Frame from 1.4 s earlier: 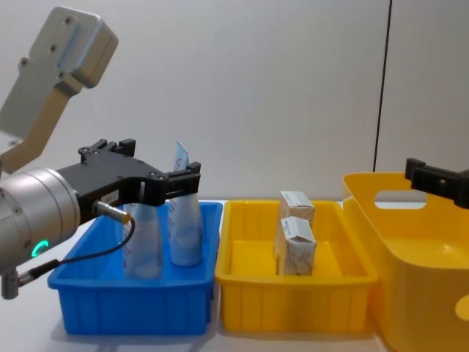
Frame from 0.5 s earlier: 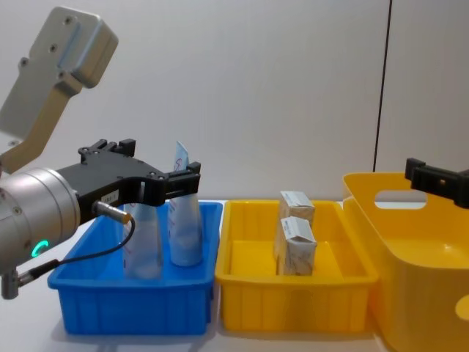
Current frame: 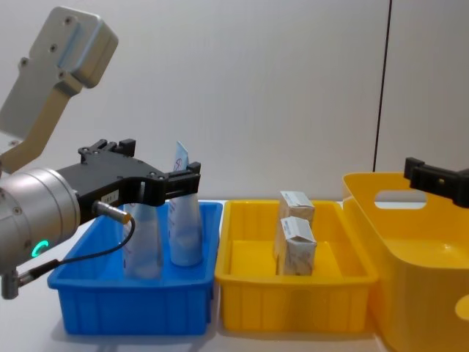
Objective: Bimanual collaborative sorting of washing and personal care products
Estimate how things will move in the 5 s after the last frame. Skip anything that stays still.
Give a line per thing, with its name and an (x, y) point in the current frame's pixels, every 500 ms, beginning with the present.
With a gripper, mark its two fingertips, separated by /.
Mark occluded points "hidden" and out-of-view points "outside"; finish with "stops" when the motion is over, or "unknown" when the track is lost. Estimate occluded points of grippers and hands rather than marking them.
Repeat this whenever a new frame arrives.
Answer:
right gripper: (407, 169)/(468, 159) (376, 178)/(435, 168) (344, 187)/(401, 177) (322, 194)/(379, 185) (296, 193)/(354, 184) (268, 203)/(328, 193) (256, 221)/(318, 210) (264, 232)/(326, 220) (270, 241)/(332, 229) (267, 247)/(326, 235) (272, 245)/(317, 235)

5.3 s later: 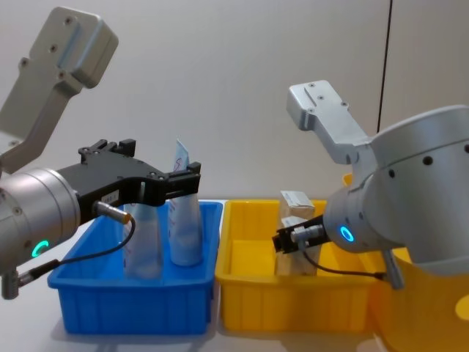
beige soap carton: (296, 257) (296, 255) (297, 254) (296, 253) (283, 235) (274, 191) (309, 119) (375, 99) (412, 130) (428, 170) (436, 220)
right gripper: (276, 243)/(311, 235) (278, 241)/(307, 235) (281, 239)/(303, 234) (279, 238)/(302, 233) (267, 218)/(290, 212) (261, 169)/(283, 164) (300, 93)/(320, 90) (367, 70)/(386, 68) (401, 92)/(424, 89) (412, 116)/(440, 113) (412, 133)/(455, 129)

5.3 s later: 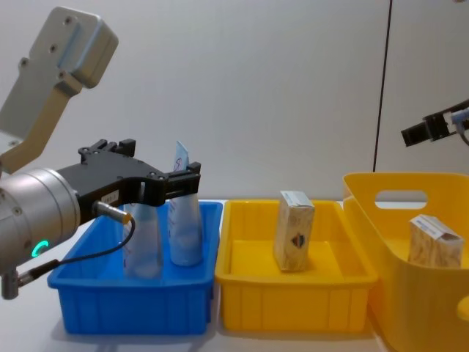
left gripper: (130, 149)/(196, 177) (125, 163)/(191, 191) (122, 175)/(184, 202) (118, 179)/(177, 206) (114, 180)/(169, 209) (112, 187)/(166, 216) (116, 193)/(168, 220) (122, 196)/(169, 221) (127, 198)/(165, 219) (131, 200)/(162, 218) (136, 203)/(157, 216)

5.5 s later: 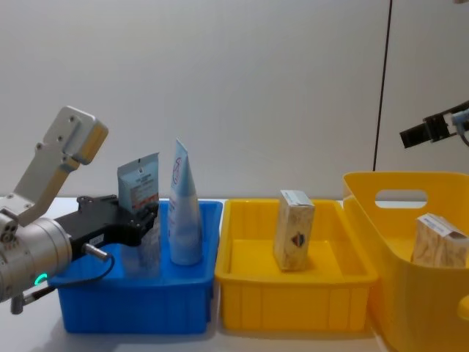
light blue and white tube: (140, 218) (139, 218) (139, 218) (137, 215) (130, 200) (119, 170) (124, 114) (140, 45) (167, 1) (199, 3) (219, 7)
left gripper: (141, 207)/(153, 213) (142, 207)/(153, 213) (142, 207)/(152, 213) (142, 202)/(151, 207) (134, 186)/(144, 191) (123, 155)/(132, 161) (125, 101)/(135, 106) (138, 38)/(148, 40) (163, 0)/(174, 0) (193, 0)/(204, 0) (215, 0)/(226, 0)
right gripper: (403, 139)/(460, 133) (403, 139)/(460, 133) (403, 139)/(460, 133) (403, 139)/(460, 133) (403, 139)/(460, 133) (403, 139)/(460, 133) (395, 130)/(452, 121) (382, 114)/(438, 99) (358, 95)/(415, 72) (327, 79)/(388, 48) (323, 79)/(385, 48)

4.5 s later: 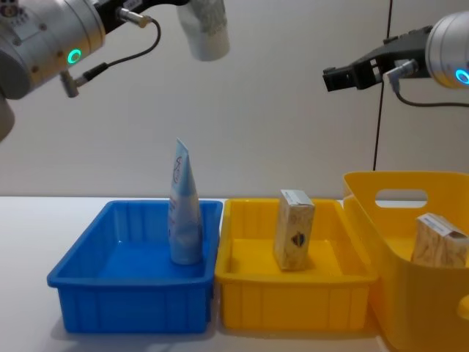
light blue and white tube: (199, 3) (219, 7) (229, 13) (238, 19) (247, 24) (256, 27) (260, 29) (262, 31) stops
left gripper: (193, 0)/(204, 0) (215, 0)/(226, 0) (225, 0)/(235, 0) (234, 0)/(243, 0) (244, 0)/(252, 0) (252, 0)/(260, 2) (256, 0)/(264, 3) (259, 1)/(267, 4) (262, 2)/(270, 5) stops
right gripper: (327, 79)/(388, 48) (323, 79)/(385, 48) (307, 75)/(368, 40) (295, 73)/(355, 34) (282, 74)/(340, 33) (266, 77)/(322, 37) (252, 82)/(307, 42) (242, 88)/(296, 47) (234, 91)/(287, 50) (234, 84)/(281, 51) (236, 78)/(273, 54)

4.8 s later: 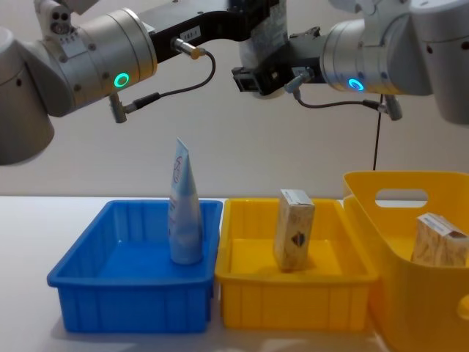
beige soap carton: (439, 257) (439, 257) (439, 257) (439, 257) (439, 257) (439, 257) (439, 257) (439, 257) (439, 258) (450, 266) (454, 269)
light blue and white tube: (263, 34) (263, 34) (271, 32) (285, 29) (318, 33) (365, 40) (411, 48) (421, 92) (416, 143) (412, 173) (421, 249)
tall yellow basket with handle slots: (432, 258) (432, 258) (432, 258) (432, 258) (432, 258) (432, 258) (432, 258) (432, 258) (432, 258) (438, 264) (439, 265)
left gripper: (264, 4)/(273, 7) (264, 4)/(273, 7) (257, 3)/(279, 8) (245, 1)/(290, 10) (240, 0)/(295, 10) stops
right gripper: (237, 78)/(274, 54) (236, 77)/(273, 55) (244, 75)/(280, 53) (258, 73)/(294, 51) (294, 78)/(328, 58) (345, 89)/(377, 73) (396, 100)/(426, 87) (412, 144)/(440, 132) (413, 193)/(440, 178) (413, 219)/(439, 203) (406, 231)/(447, 205)

